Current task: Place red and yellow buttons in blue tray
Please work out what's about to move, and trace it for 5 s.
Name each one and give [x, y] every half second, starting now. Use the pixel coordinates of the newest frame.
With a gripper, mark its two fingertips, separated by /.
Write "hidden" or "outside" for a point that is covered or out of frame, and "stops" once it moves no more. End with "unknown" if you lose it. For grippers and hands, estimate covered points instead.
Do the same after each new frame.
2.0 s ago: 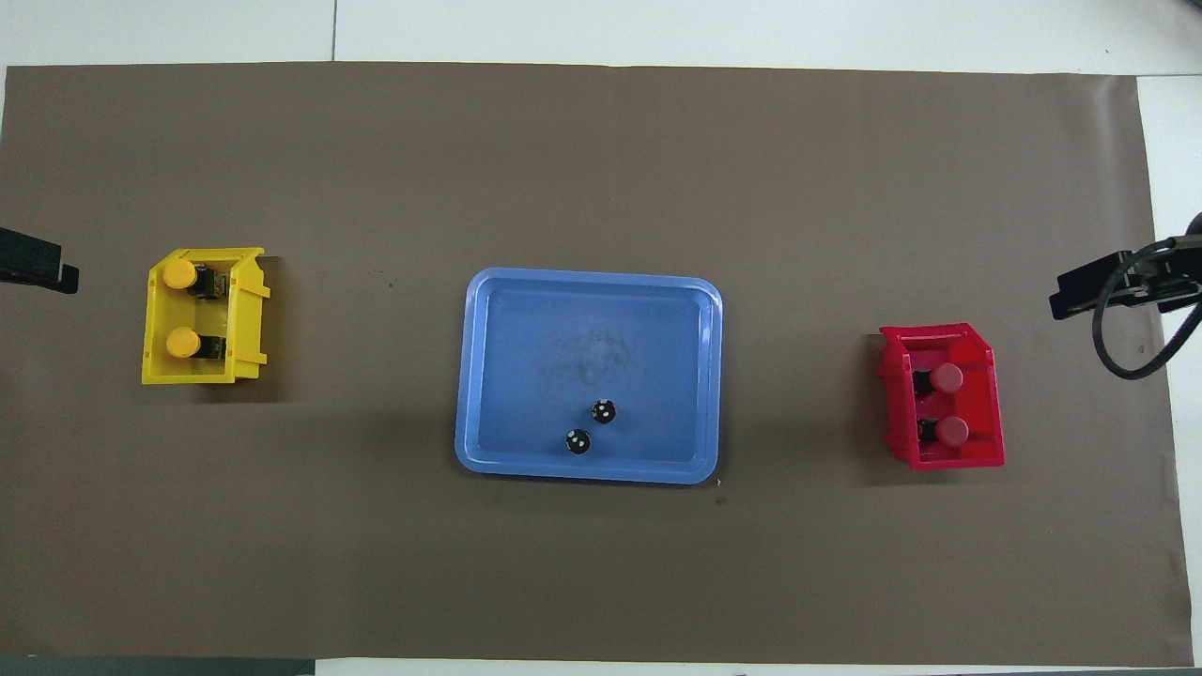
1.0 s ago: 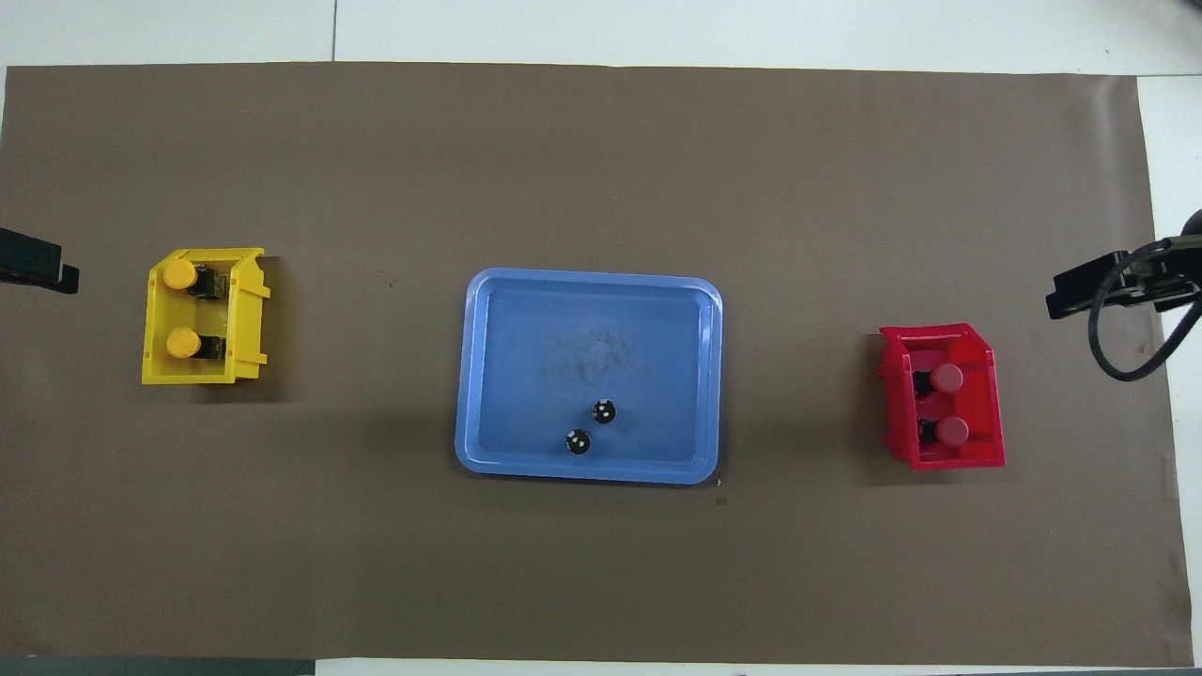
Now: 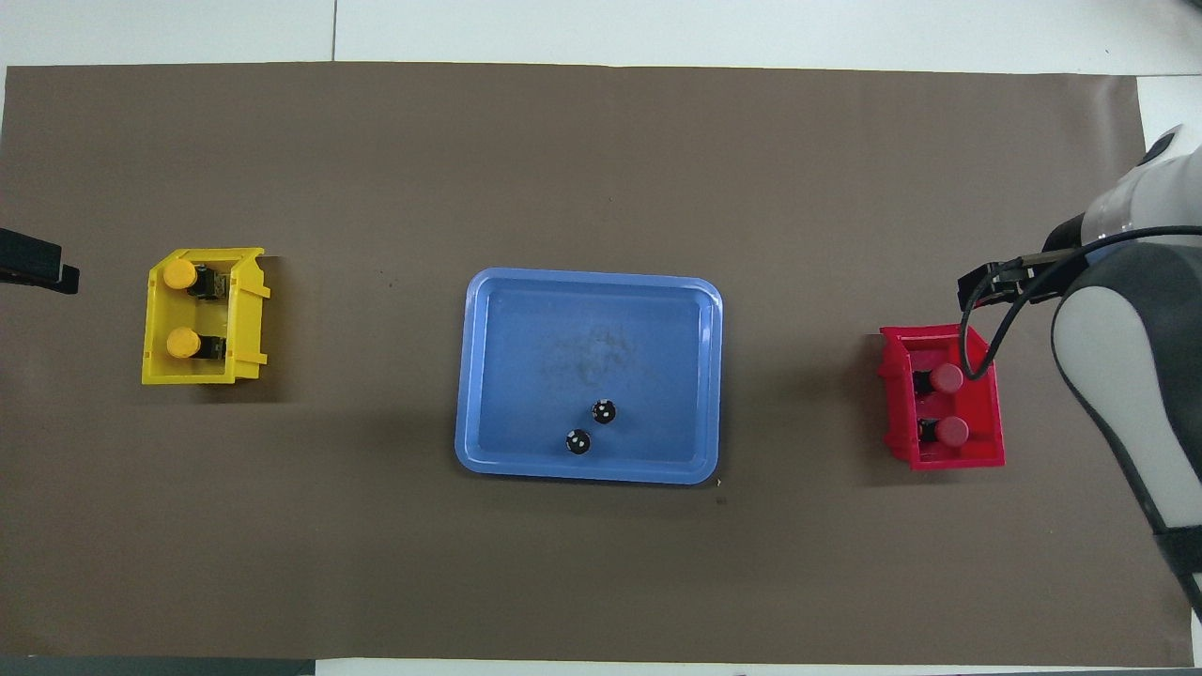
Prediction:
red push button: [941, 379] [941, 379] [941, 379] [941, 379] [941, 379] [968, 343] [859, 292] hidden hidden hidden hidden
robot's left gripper: [62, 279]/outside [62, 279]/outside [62, 279]/outside [63, 280]/outside [63, 280]/outside [63, 280]/outside [63, 280]/outside [63, 281]/outside [64, 281]/outside [85, 269]/outside [159, 263]/[89, 268]
robot's right gripper: [1029, 293]/[965, 300] [980, 337]/[925, 342] [971, 359]/[919, 364] [966, 371]/[915, 376] [954, 376]/[924, 379] [981, 349]/[949, 352] [880, 280]/[845, 282] [641, 283]/[608, 280] [612, 295]/[582, 291] [614, 323]/[584, 319] [630, 329]/[584, 324]

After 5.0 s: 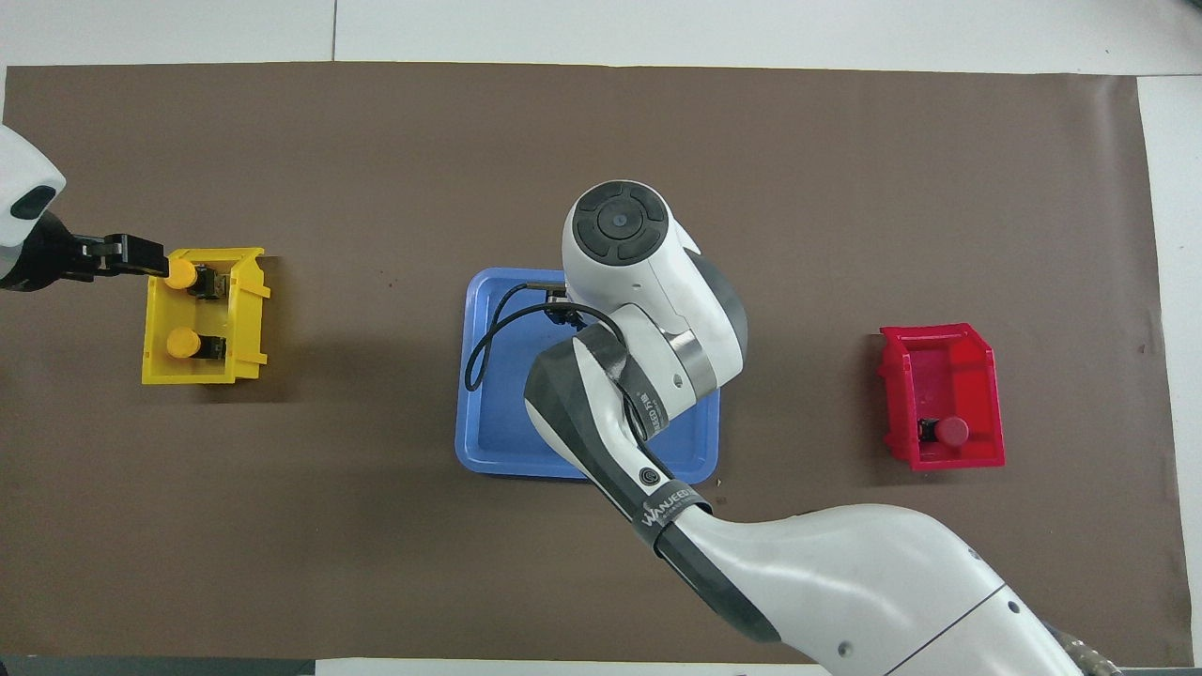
red push button: [945, 432] [945, 432] [945, 432] [945, 432] [945, 432] [945, 432] [945, 432] [953, 429] [973, 399] [961, 355] [861, 299]
yellow push button: [192, 278] [192, 278] [192, 278] [192, 278] [192, 278] [192, 278] [161, 265] [433, 261] [522, 301] [547, 336] [548, 336]
robot's left gripper: [159, 264]/[88, 268] [187, 248]/[138, 252] [198, 256]/[150, 260] [202, 256]/[154, 259] [206, 259]/[158, 263] [201, 264]/[171, 266] [173, 255]/[141, 258] [446, 225]/[413, 234] [542, 293]/[513, 299] [564, 313]/[526, 320] [448, 253]/[370, 270]
robot's right gripper: [630, 329]/[584, 324] [755, 278]/[689, 268] [964, 367]/[904, 371] [983, 398]/[931, 405] [975, 407]/[925, 415] [971, 423]/[925, 430] [967, 431]/[929, 436] [978, 430]/[948, 434] [1015, 397]/[982, 402] [1000, 350]/[962, 353] [876, 296]/[838, 296]

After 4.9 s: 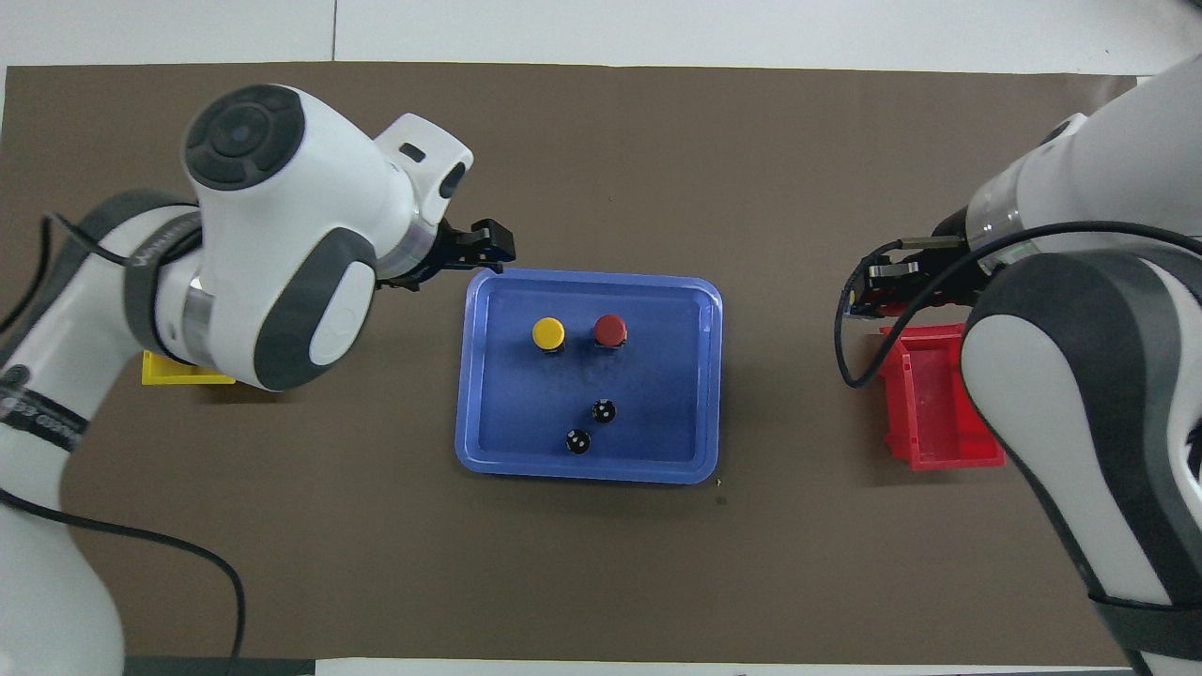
red push button: [886, 300] [711, 291] hidden hidden [678, 329] stops
yellow push button: hidden [193, 346] [193, 346] [193, 346] [193, 346] [193, 346] [186, 317] [341, 307] [434, 324] [485, 339] [495, 346]
robot's left gripper: [490, 260]/[414, 278] [248, 241]/[169, 250] [201, 306]/[150, 309] [195, 325]/[147, 328] [199, 330]/[152, 333] [202, 334]/[168, 336] [149, 306]/[115, 307] [369, 291]/[334, 293] [483, 307]/[451, 308] [496, 325]/[466, 326] [509, 332]/[479, 333]
robot's right gripper: [902, 303]/[864, 304] [708, 294]/[673, 292] [694, 318]/[663, 316] [695, 334]/[665, 332] [743, 310]/[672, 302] [936, 260]/[844, 247] [1170, 276]/[1060, 268] outside/[1105, 303] outside/[1115, 306] outside/[1135, 311] outside/[1136, 313]

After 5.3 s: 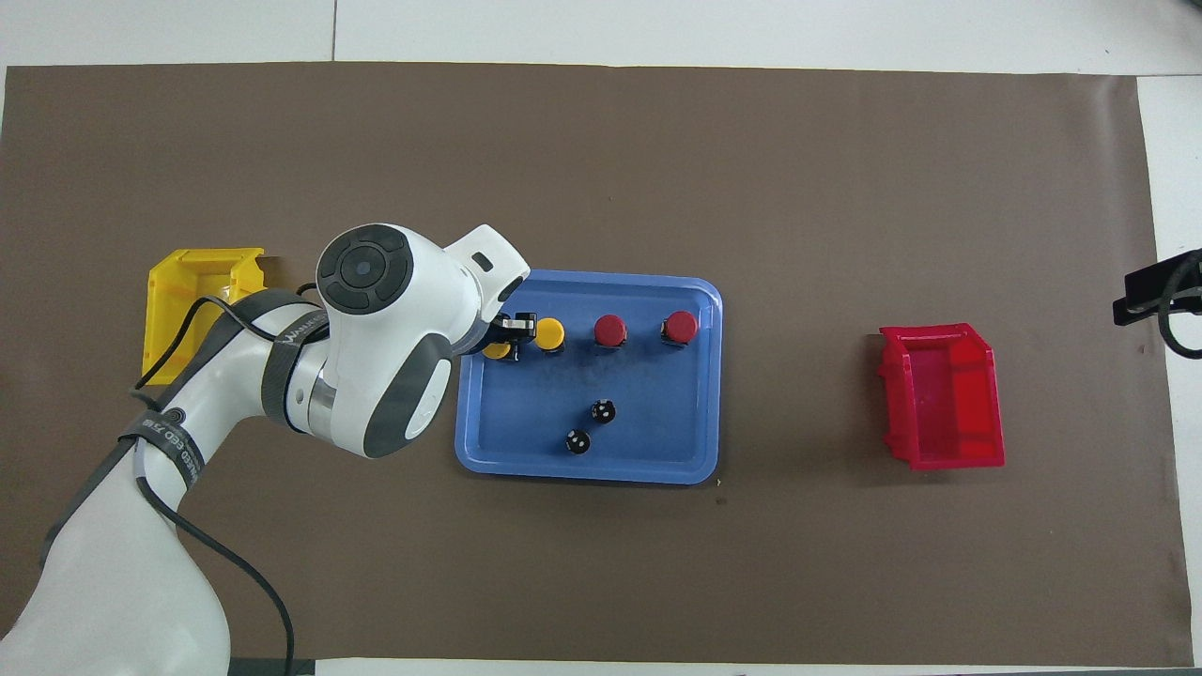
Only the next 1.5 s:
robot's left gripper: [511, 332]/[481, 333] [519, 332]/[455, 333] [428, 304]/[345, 304] [168, 292]/[77, 290]

